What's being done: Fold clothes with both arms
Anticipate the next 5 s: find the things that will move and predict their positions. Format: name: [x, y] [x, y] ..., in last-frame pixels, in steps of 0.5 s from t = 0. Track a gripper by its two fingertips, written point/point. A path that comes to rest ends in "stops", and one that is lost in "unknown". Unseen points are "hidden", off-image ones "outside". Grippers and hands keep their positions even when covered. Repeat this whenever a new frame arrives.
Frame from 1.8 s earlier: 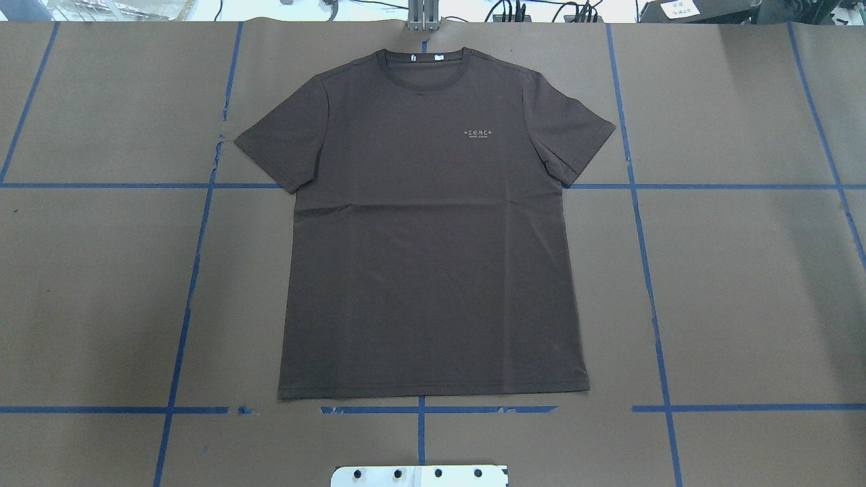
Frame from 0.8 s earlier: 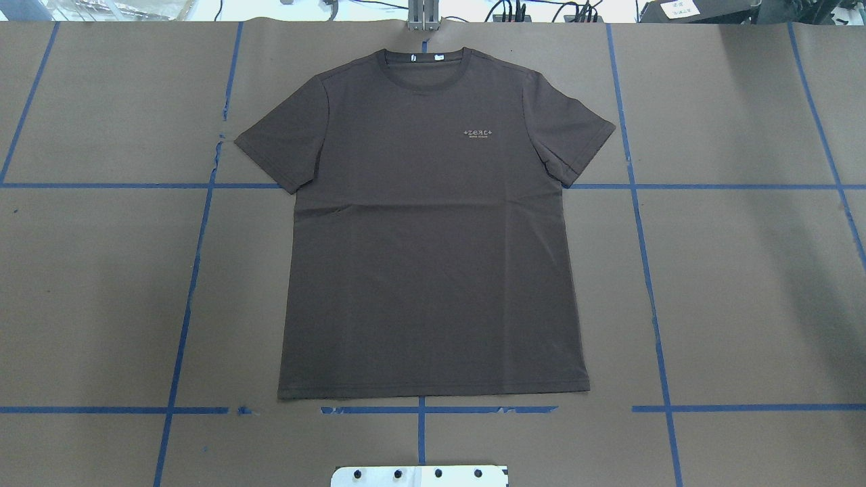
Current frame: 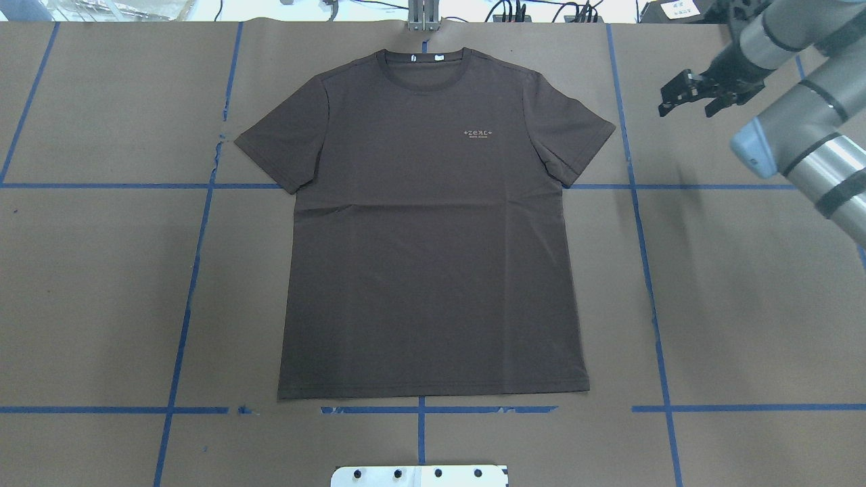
robot's left gripper: outside outside outside outside outside outside outside outside outside [2, 50]/[52, 63] [171, 100]/[220, 98]
robot's right gripper: [663, 114]/[705, 114] [600, 121]/[643, 123] [588, 122]/[630, 124] [589, 127]/[629, 129] [592, 129]/[620, 130] [595, 126]/[602, 126] [572, 107]/[573, 107] [496, 102]/[497, 102] [467, 113]/[473, 112] [451, 114]/[493, 114] [506, 115]/[555, 122]

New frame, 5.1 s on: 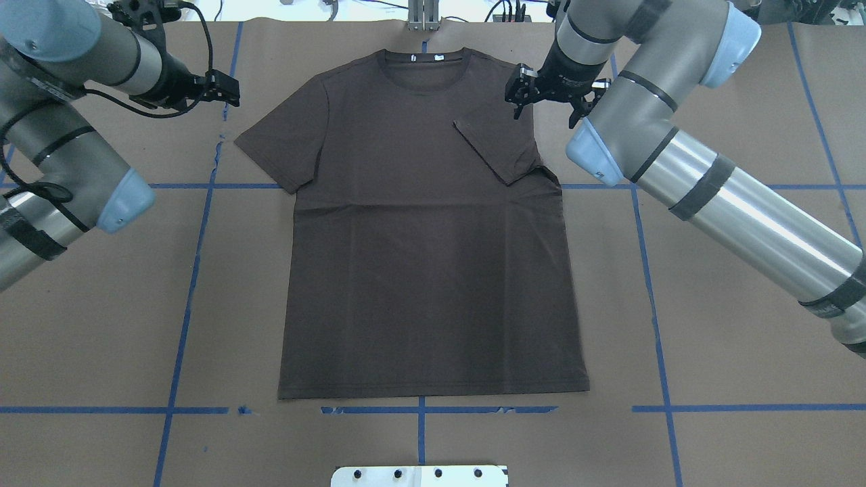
robot's left gripper: [188, 107]/[235, 102] [216, 131]/[261, 122] [220, 140]/[263, 131] [220, 140]/[261, 131] [221, 142]/[261, 134] [228, 142]/[259, 136] [238, 139]/[256, 136] [259, 130]/[259, 129] [310, 101]/[311, 101] [360, 104]/[361, 104] [373, 116]/[374, 116]

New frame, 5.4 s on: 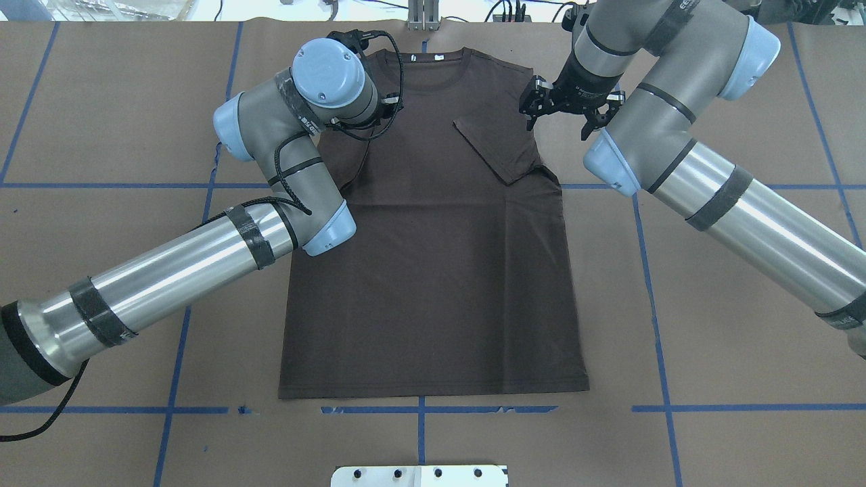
robot's left gripper: [375, 120]/[376, 120] [371, 121]/[393, 115] [343, 140]/[390, 128] [300, 158]/[351, 149] [295, 161]/[347, 153] [294, 161]/[347, 153] [293, 161]/[346, 153] [291, 161]/[344, 153] [290, 162]/[343, 154] [293, 245]/[344, 227] [292, 377]/[342, 349]
robot's right gripper: [530, 128]/[580, 137] [533, 133]/[581, 141] [529, 175]/[577, 185] [547, 280]/[596, 292] [550, 346]/[601, 360] [555, 364]/[606, 377] [560, 371]/[608, 384] [569, 378]/[594, 385] [578, 381]/[580, 381] [569, 375]/[571, 376] [561, 368]/[563, 368]

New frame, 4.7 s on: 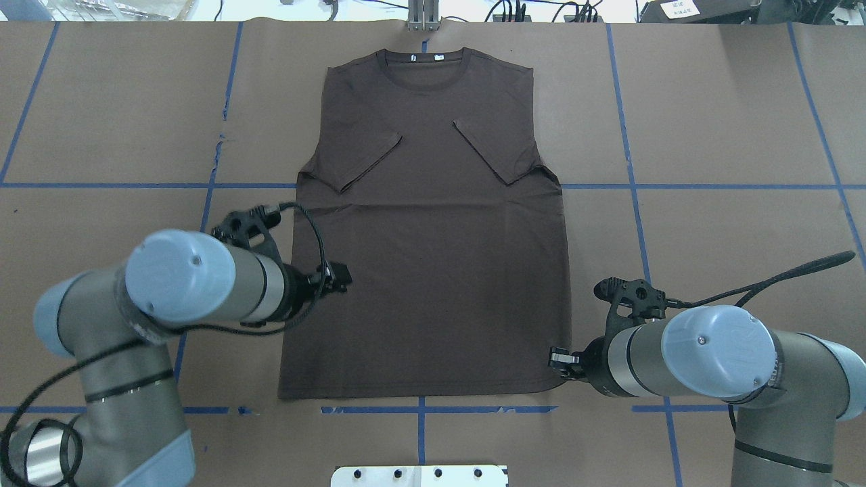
dark brown T-shirt: [428, 231] [428, 231] [428, 231] [428, 231] [428, 231] [428, 231] [428, 231] [426, 233] [425, 234] [427, 252] [433, 296]
robot's left gripper: [293, 306]/[343, 283] [290, 398]/[339, 369] [266, 400]/[315, 372] [264, 405]/[312, 377] [263, 409]/[312, 381] [261, 409]/[310, 382] [266, 407]/[308, 383] [285, 396]/[295, 390] [291, 391]/[292, 390] [280, 397]/[282, 396] [268, 454]/[270, 453]
robot's right gripper: [565, 372]/[567, 372] [561, 366]/[562, 366] [560, 362]/[562, 363] [560, 361]/[562, 361] [561, 360]/[562, 360] [561, 360]/[562, 360] [562, 360]/[564, 360] [563, 360]/[565, 360] [564, 360]/[566, 360] [578, 388]/[579, 389] [599, 454]/[601, 455]

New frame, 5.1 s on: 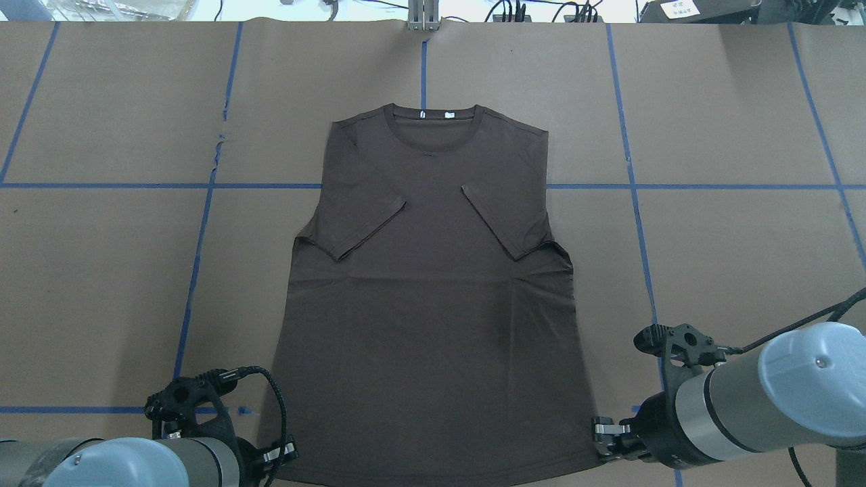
dark brown T-shirt: [434, 306] [436, 275] [434, 249] [433, 223] [431, 205] [431, 199] stops
robot's left gripper: [268, 462]/[270, 461] [272, 409]/[274, 409] [266, 286]/[268, 285] [277, 210]/[279, 210] [294, 164]/[295, 164] [304, 135]/[306, 135] [302, 127]/[303, 127] [304, 123]/[306, 123] [306, 124]/[308, 124] [293, 126]/[323, 123] [280, 129]/[329, 123]
robot's right gripper: [601, 452]/[602, 452] [599, 375]/[601, 375] [597, 280]/[598, 280] [588, 196]/[590, 196] [571, 147]/[573, 148] [557, 120]/[559, 121] [561, 116]/[562, 116] [562, 113]/[564, 113] [555, 111]/[561, 113] [534, 113]/[577, 122] [548, 188]/[594, 198]

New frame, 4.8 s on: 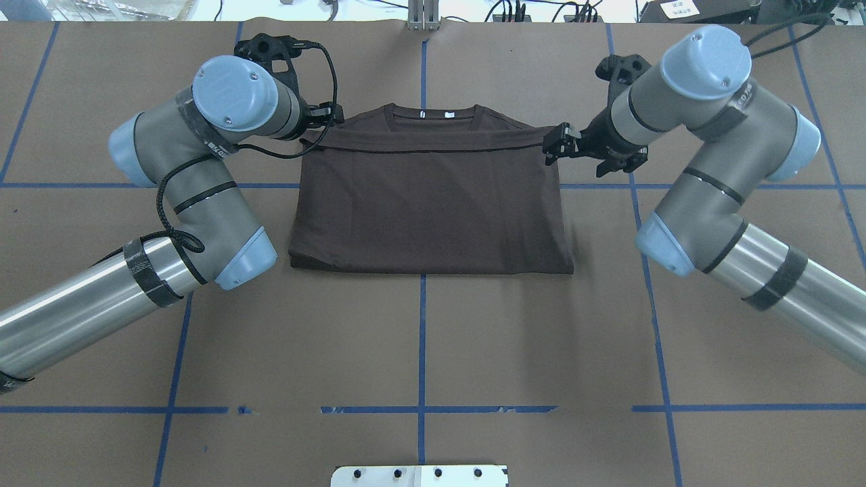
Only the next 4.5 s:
dark brown T-shirt: [430, 195] [430, 195] [430, 195] [431, 195] [442, 207] [484, 265] [514, 308] stops
robot's left gripper: [282, 127]/[328, 121] [282, 129]/[332, 124] [287, 127]/[337, 121] [289, 125]/[339, 119] [292, 123]/[342, 117] [298, 123]/[349, 116] [309, 157]/[361, 150] [316, 268]/[366, 252] [330, 317]/[378, 297] [347, 315]/[380, 302]
robot's right gripper: [547, 161]/[594, 172] [538, 225]/[584, 233] [539, 244]/[584, 251] [548, 256]/[575, 260] [571, 282]/[572, 282] [605, 388]/[606, 388] [602, 449]/[619, 448] [567, 367]/[618, 369] [561, 323]/[613, 329] [560, 320]/[612, 326]

